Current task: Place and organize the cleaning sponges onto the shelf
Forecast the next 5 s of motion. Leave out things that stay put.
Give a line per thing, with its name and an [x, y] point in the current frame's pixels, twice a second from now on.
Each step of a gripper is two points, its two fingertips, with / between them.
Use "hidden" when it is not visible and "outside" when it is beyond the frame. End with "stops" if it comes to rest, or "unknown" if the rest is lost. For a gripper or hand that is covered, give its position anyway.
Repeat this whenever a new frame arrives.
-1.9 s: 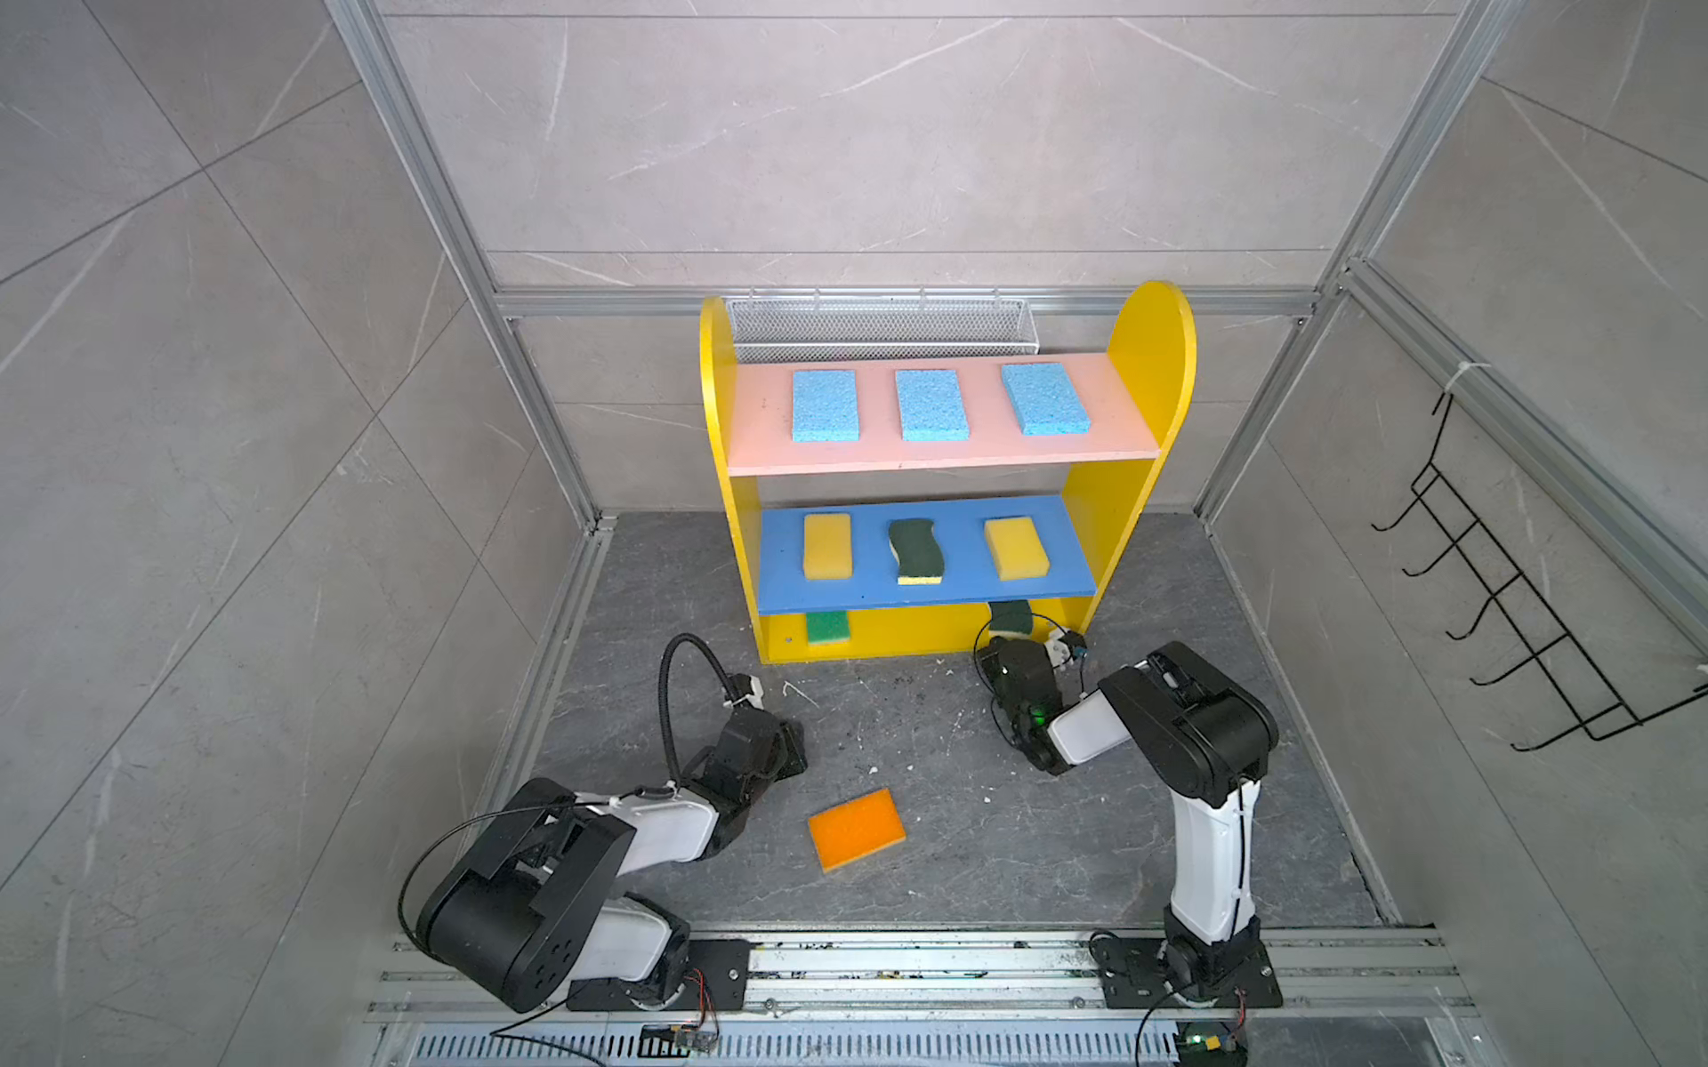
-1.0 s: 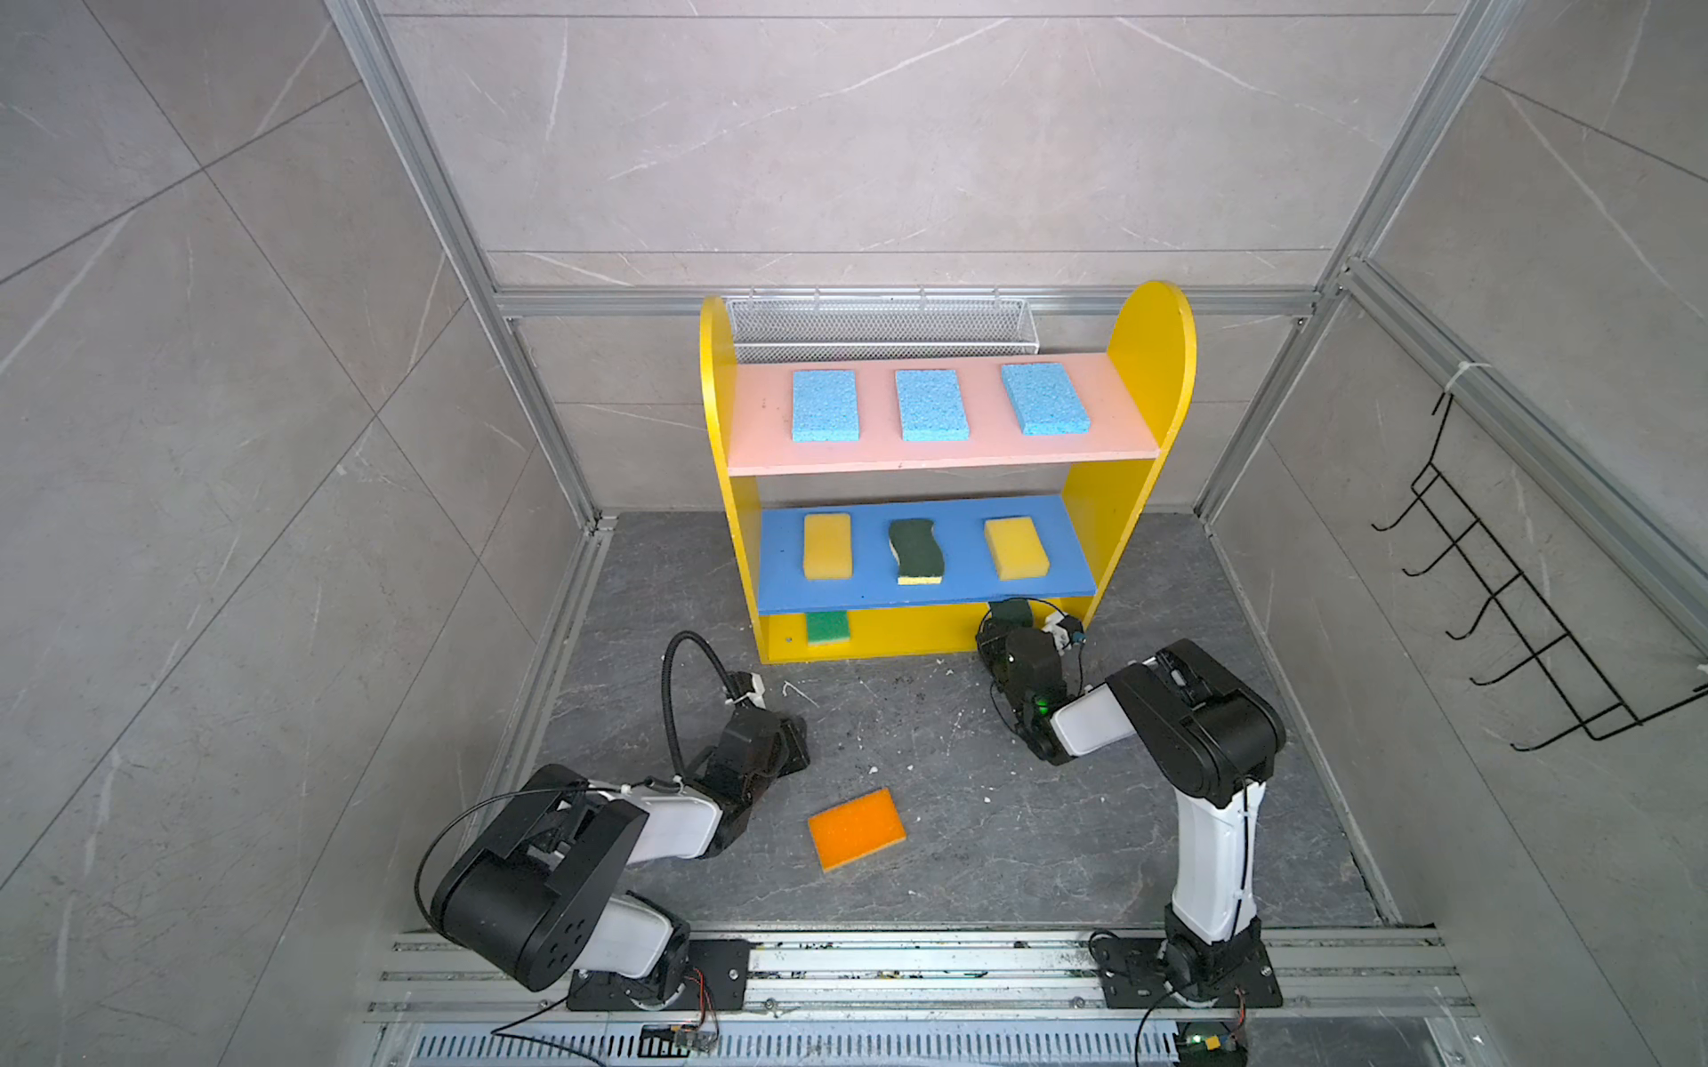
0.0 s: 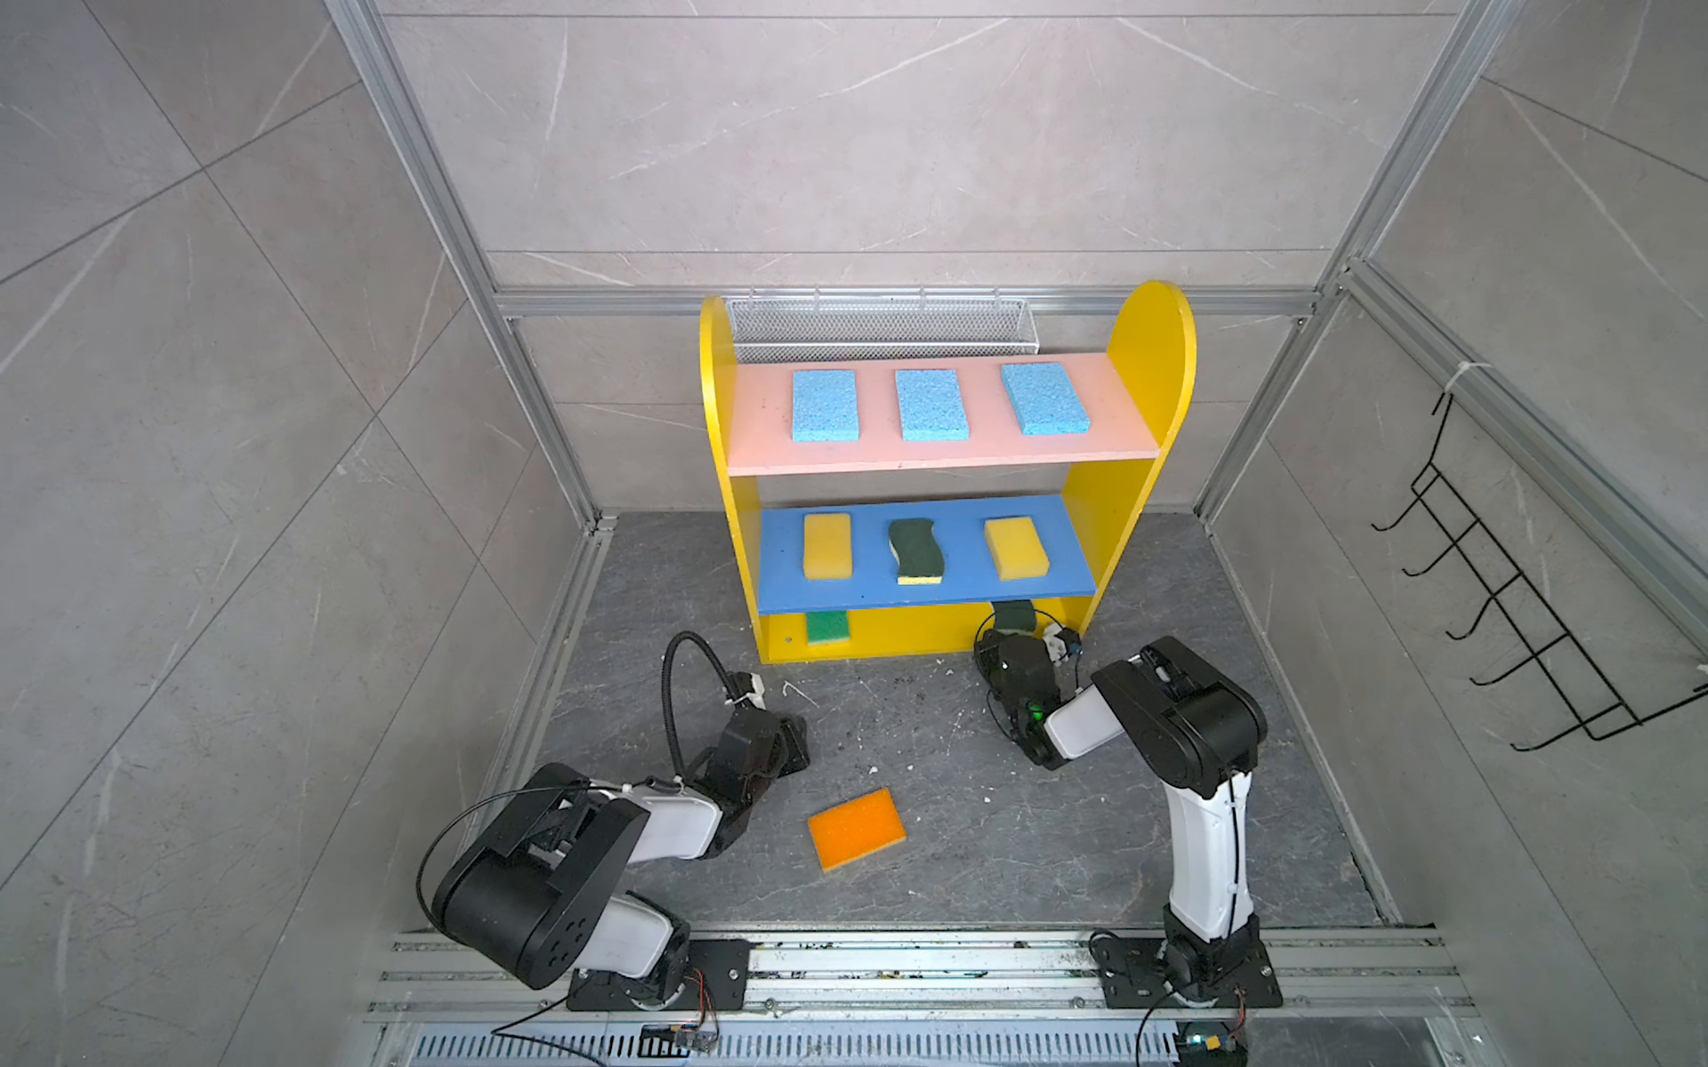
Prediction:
orange sponge: [857, 830] [857, 830] [857, 830] [857, 830] [857, 830] [857, 830] [855, 832] [846, 834] [865, 818] [900, 783] [914, 773]
robot's left gripper: [783, 731]/[804, 724] [783, 731]/[804, 724] [773, 747]/[797, 740] [756, 757]/[803, 752] [789, 795]/[844, 817] [819, 793]/[870, 832] [855, 800]/[899, 851] [851, 787]/[889, 841] [864, 781]/[894, 818] [912, 724]/[959, 752] [881, 759]/[936, 785]
robot's right gripper: [988, 632]/[989, 634] [993, 635]/[994, 636] [1029, 646]/[1030, 647] [1065, 672]/[1094, 691] [1076, 652]/[1125, 675] [1098, 662]/[1154, 688] [1097, 670]/[1151, 695] [1099, 673]/[1152, 699] [1098, 676]/[1150, 702] [1105, 686]/[1159, 711] [1108, 687]/[1161, 712]

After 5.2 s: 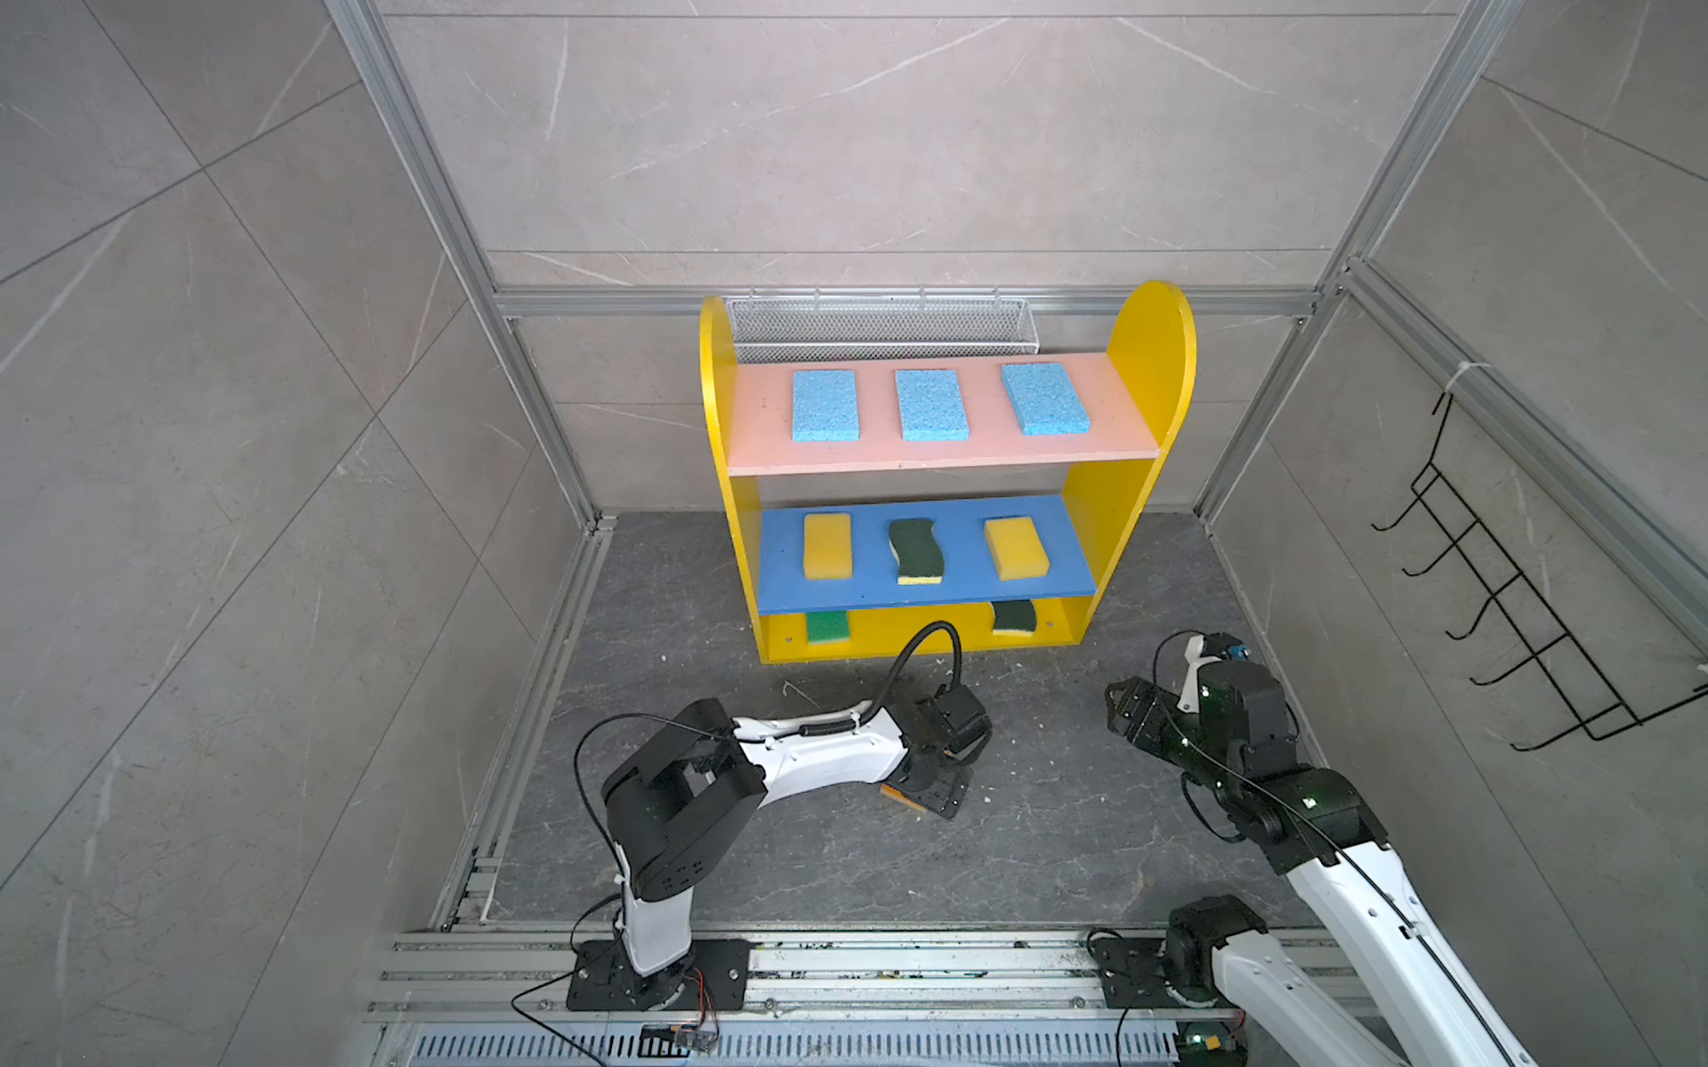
orange sponge: [913, 776] hidden hidden hidden [916, 718] [919, 662] [921, 635] [922, 627] stops
robot's left gripper: [892, 770]/[948, 797] [886, 778]/[945, 805] [893, 795]/[951, 818] [894, 791]/[945, 804] [895, 757]/[935, 758] [899, 695]/[937, 692] [908, 669]/[945, 669] [898, 658]/[934, 657] [908, 643]/[944, 640] stops

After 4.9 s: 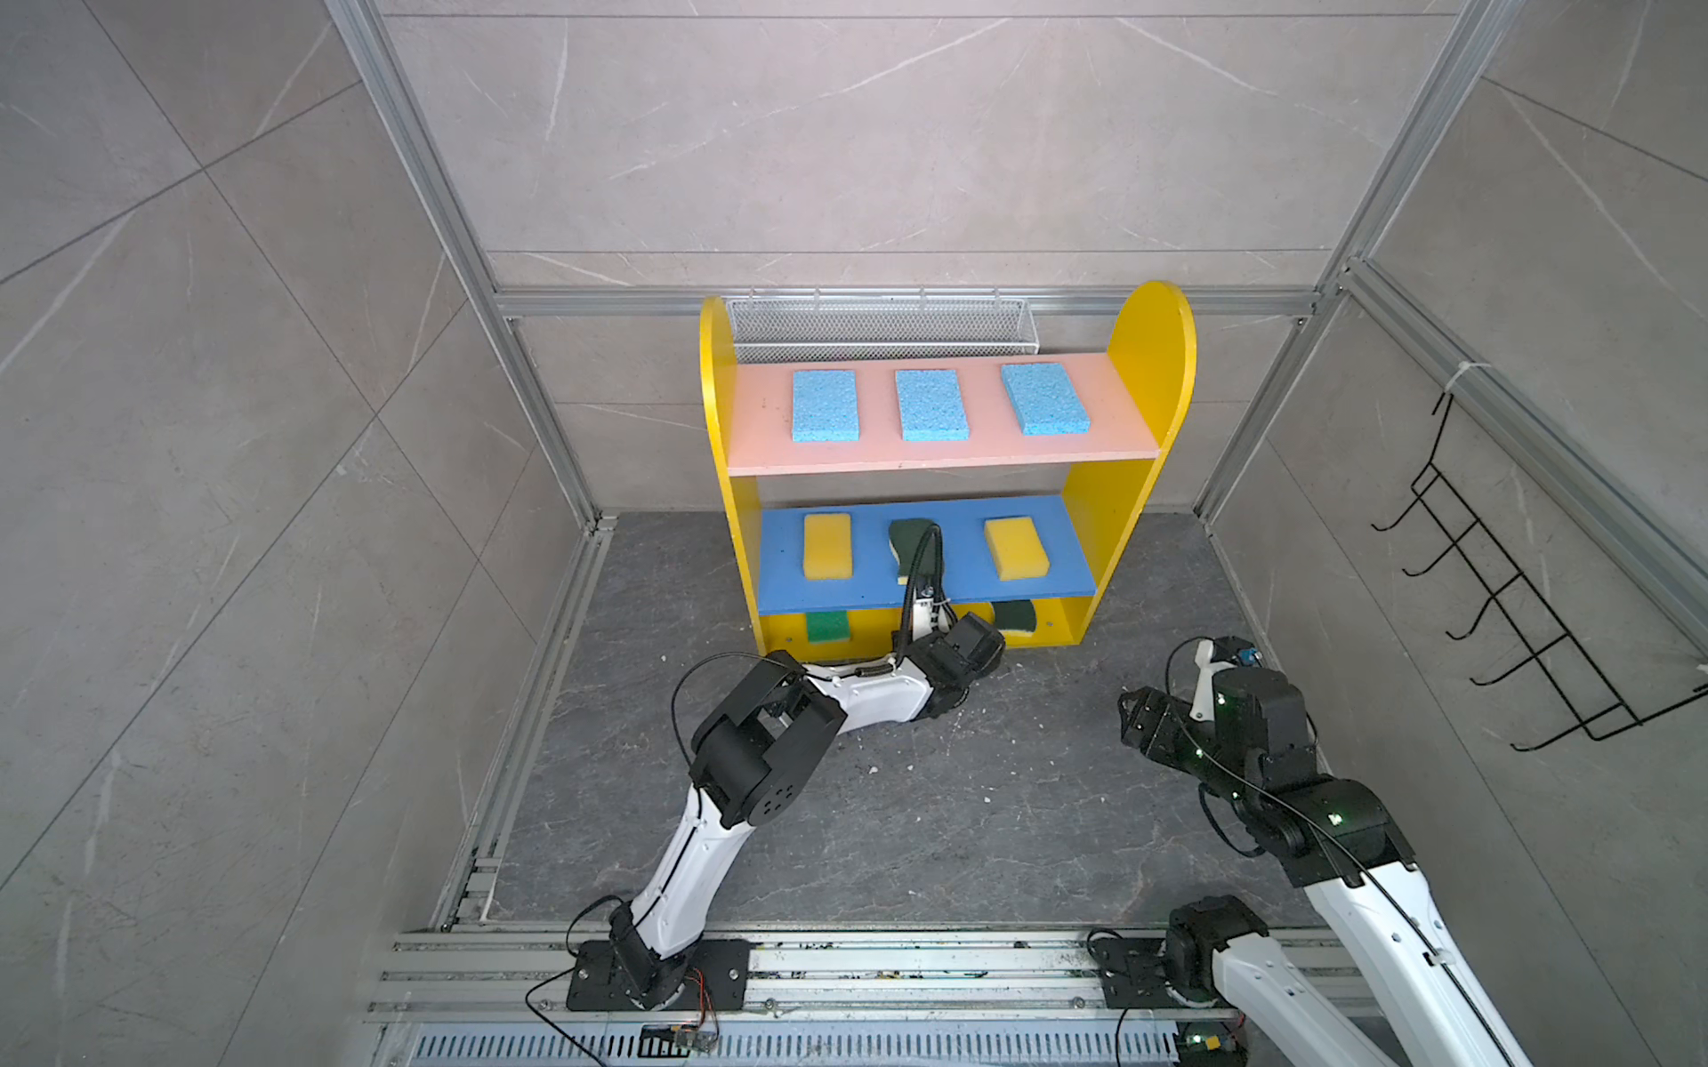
robot's left gripper: [903, 635]/[940, 630] [886, 627]/[933, 619] [893, 648]/[942, 645] [851, 672]/[908, 673] [760, 711]/[816, 705] [729, 720]/[774, 709] [713, 716]/[752, 703] [719, 708]/[754, 696] stops
robot's right gripper: [1121, 699]/[1178, 720] [1122, 700]/[1179, 721] [1123, 702]/[1180, 722] [1106, 717]/[1157, 733] [1075, 723]/[1115, 740] [1001, 729]/[1026, 735] [965, 684]/[978, 690] [956, 666]/[963, 670] [944, 649]/[948, 653] stops

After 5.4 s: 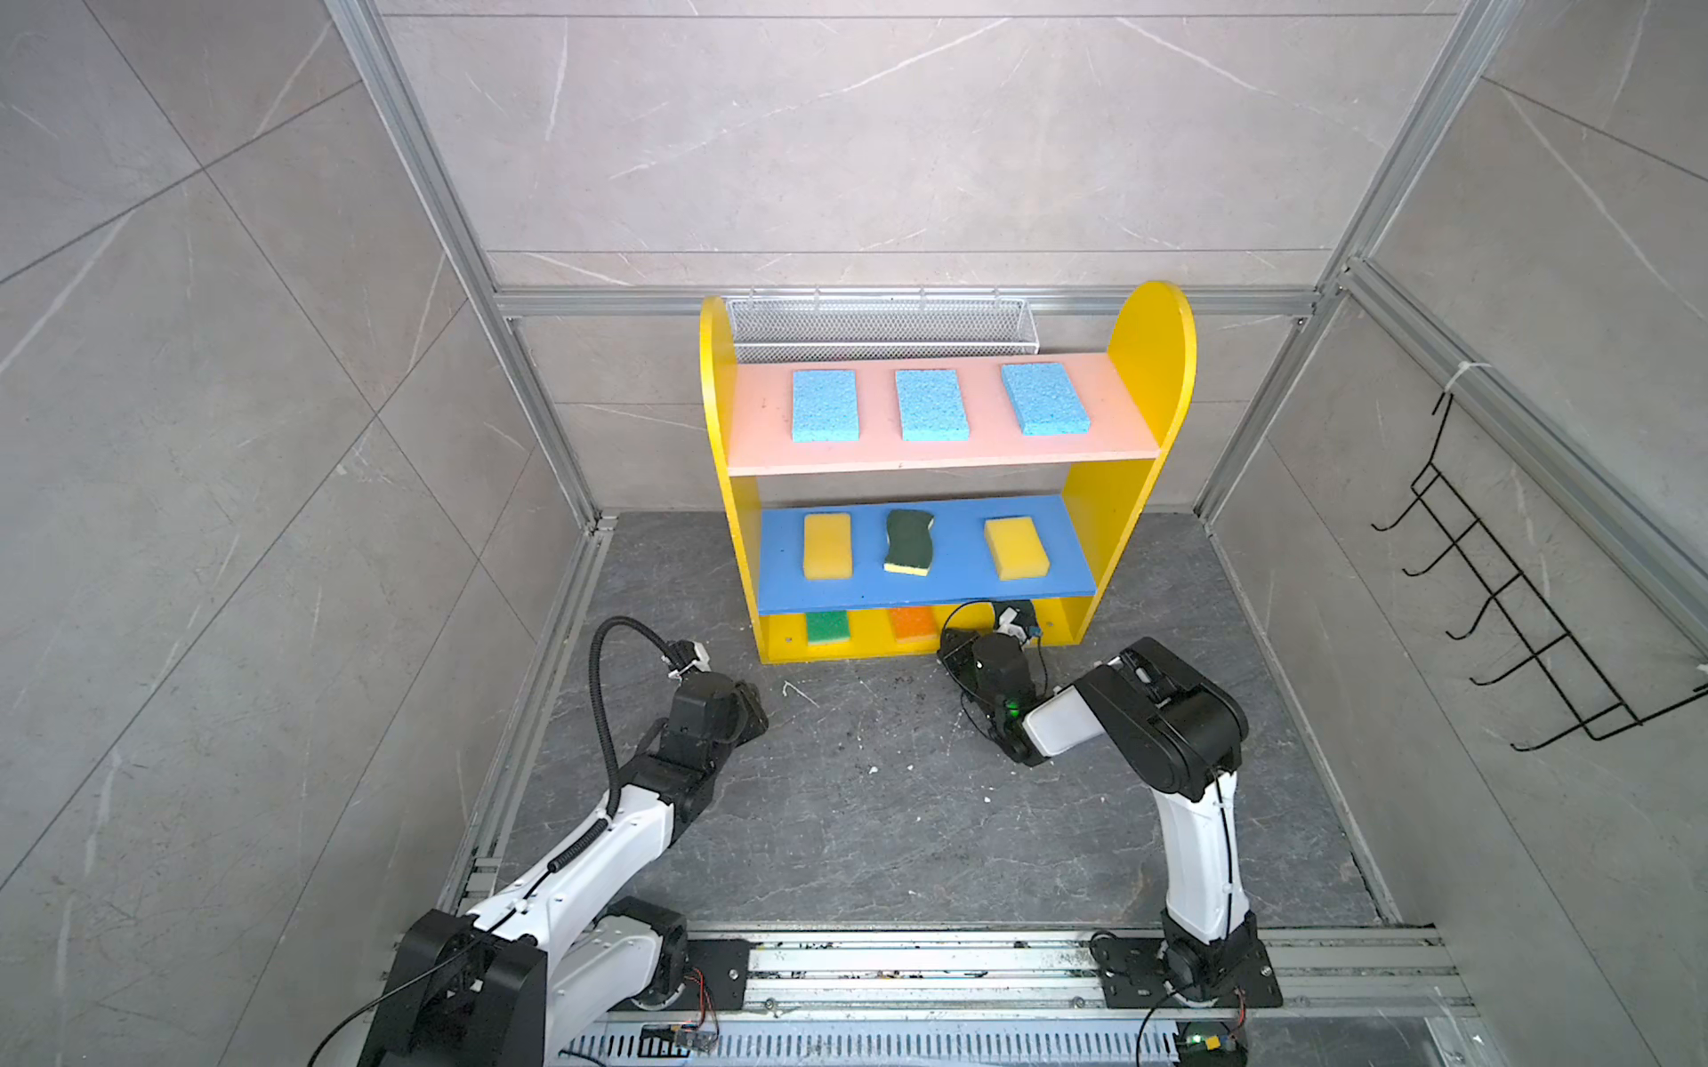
robot's left gripper: [728, 703]/[755, 689] [726, 707]/[753, 693] [725, 708]/[753, 694] [725, 708]/[752, 694] [724, 708]/[751, 694] [727, 711]/[752, 698] [749, 710]/[776, 700] [752, 718]/[781, 710] [754, 707]/[785, 699] [753, 687]/[793, 678] [734, 669]/[784, 660]
robot's right gripper: [944, 630]/[946, 634] [940, 627]/[942, 631] [939, 628]/[940, 631] [939, 630]/[940, 632] [937, 631]/[938, 633] [954, 641]/[956, 644] [989, 648]/[997, 653] [1036, 685]/[1050, 691] [1071, 689]/[1105, 697] [1034, 656]/[1084, 663] [941, 611]/[999, 613]

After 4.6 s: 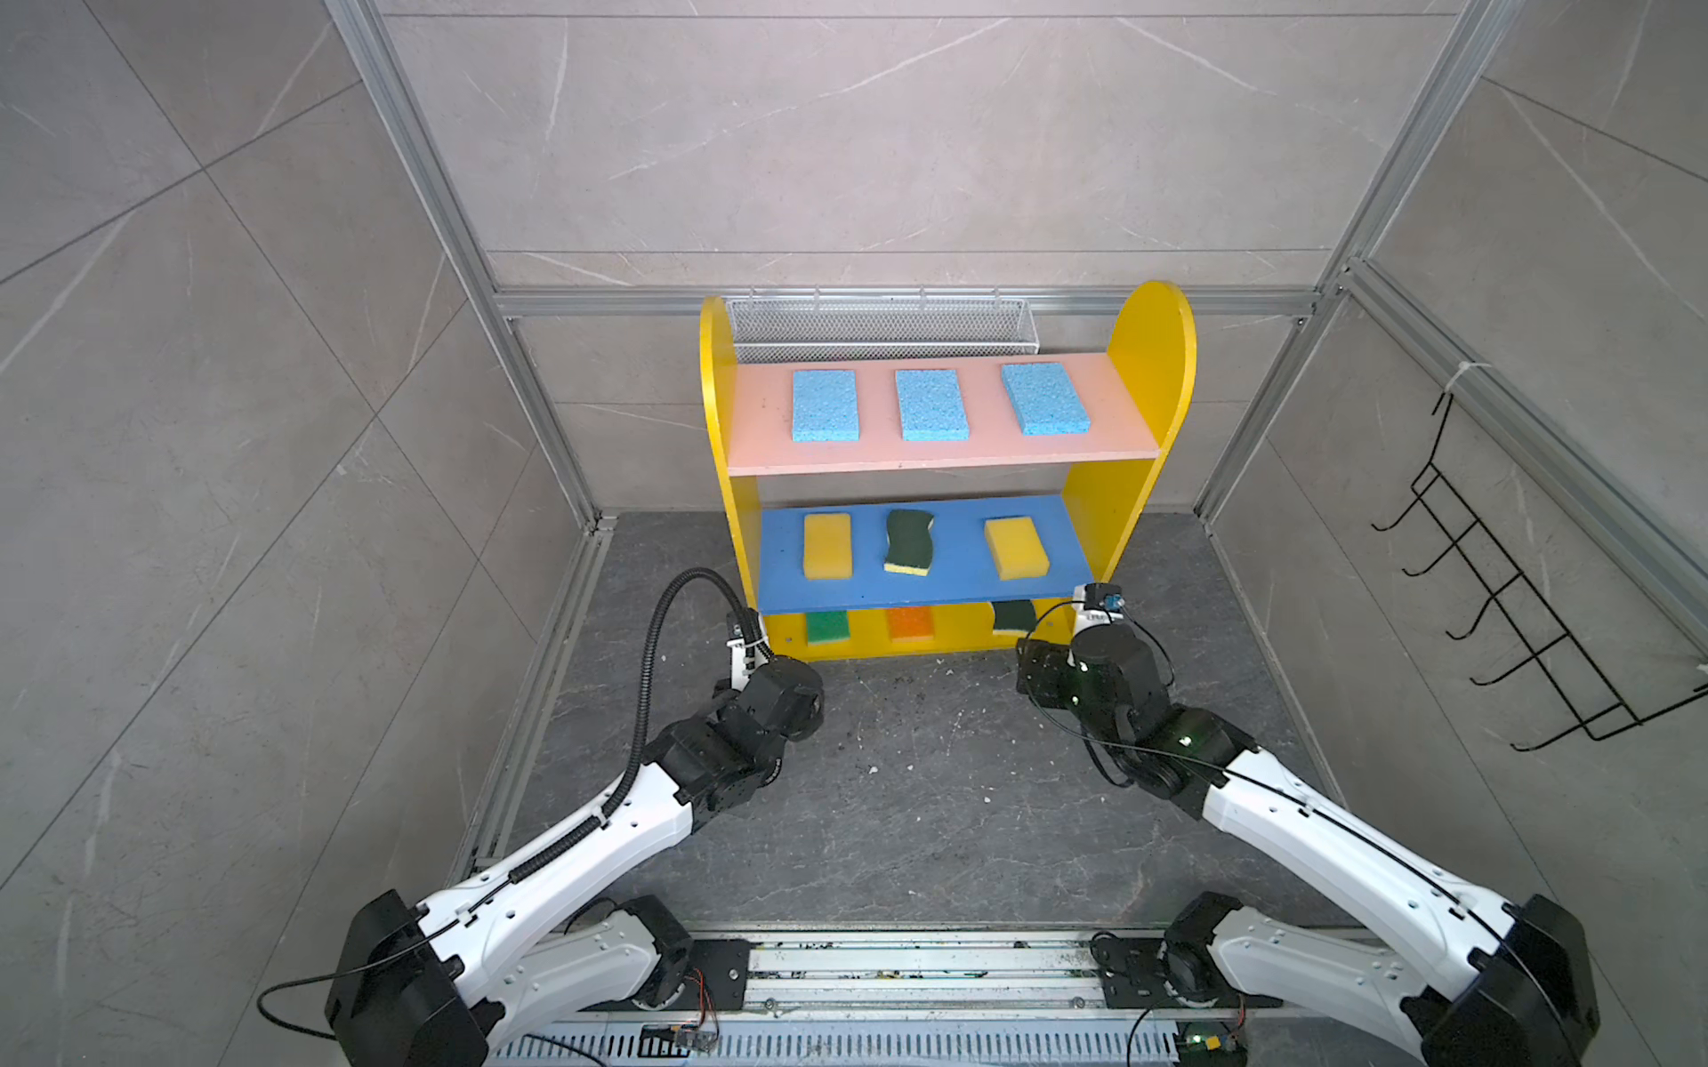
robot's left gripper: [751, 680]/[795, 671] [728, 669]/[781, 661] [706, 671]/[766, 663] [692, 665]/[752, 653] [703, 659]/[760, 647] stops
robot's right gripper: [1019, 644]/[1069, 650] [926, 603]/[985, 606] [878, 558]/[945, 562] [874, 555]/[940, 556] [886, 556]/[950, 557] [881, 558]/[936, 556] [886, 558]/[930, 555] [892, 568]/[936, 562] stops

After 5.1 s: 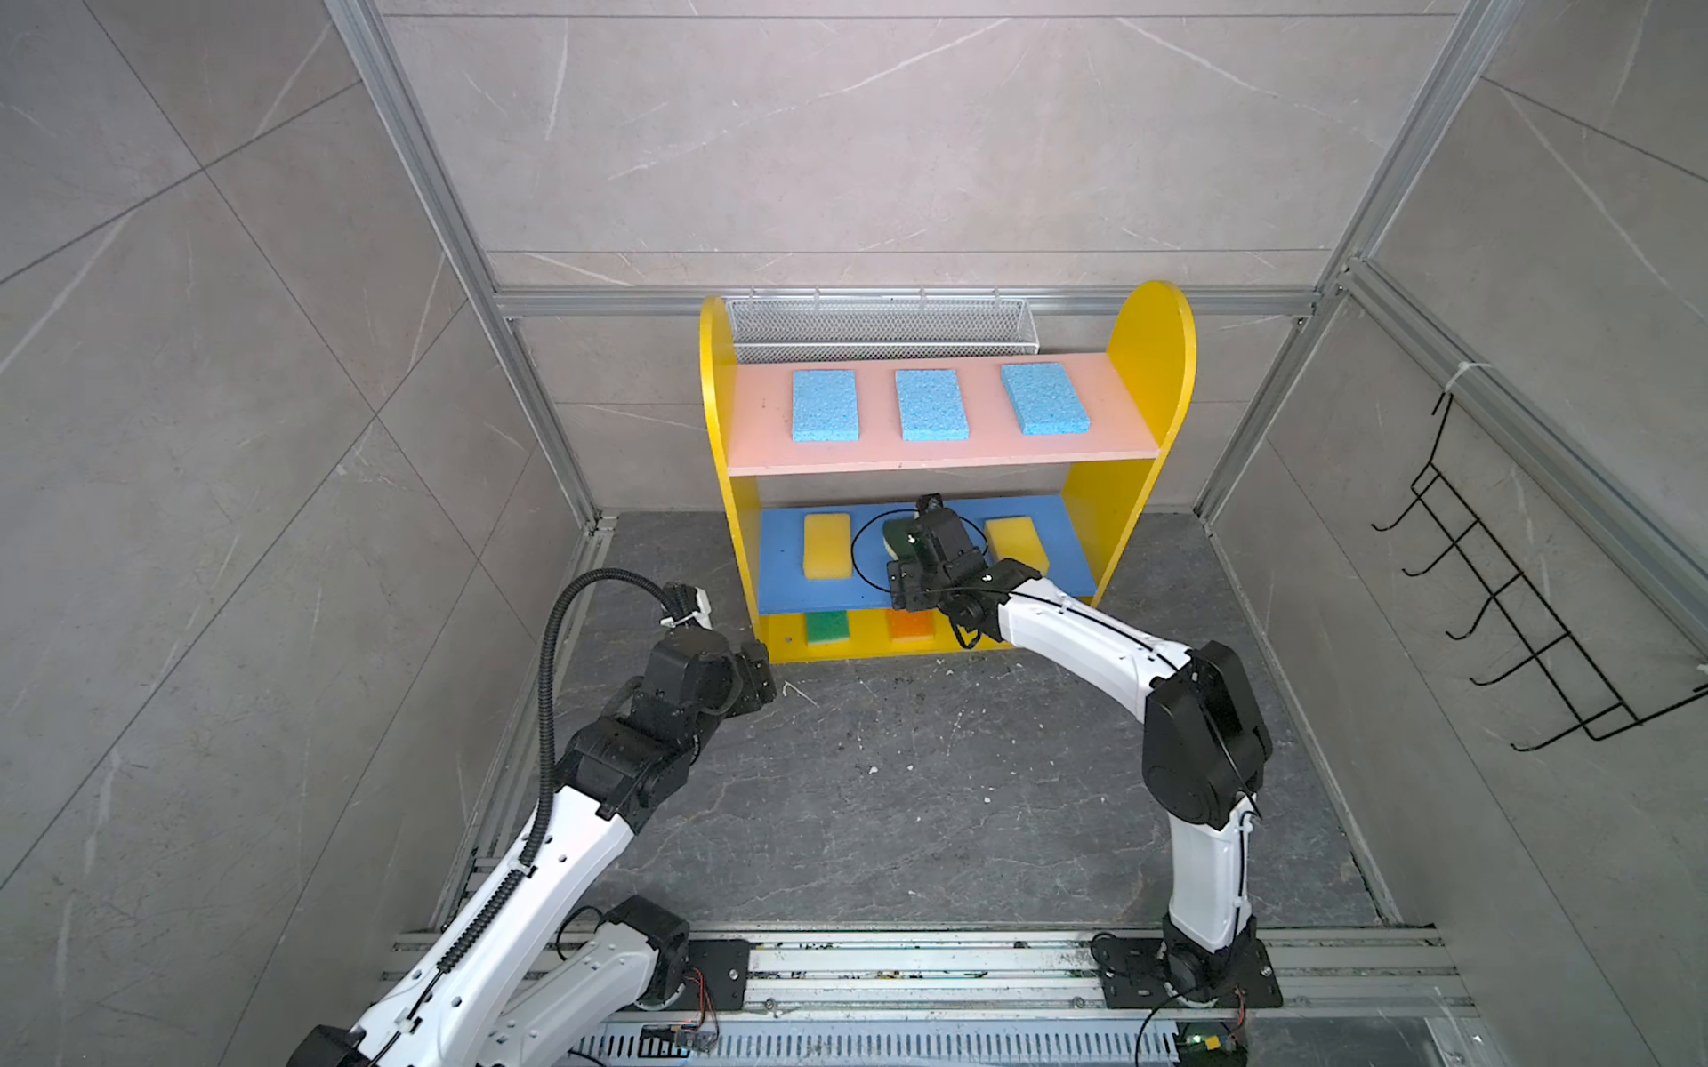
robot's right gripper: [897, 575]/[952, 566] [902, 576]/[964, 564] [899, 569]/[960, 559] [890, 577]/[949, 566] [886, 578]/[943, 567] [882, 581]/[938, 569] [880, 583]/[936, 571] [904, 580]/[963, 566] [957, 609]/[1022, 593] [940, 605]/[996, 590] [916, 588]/[969, 575]

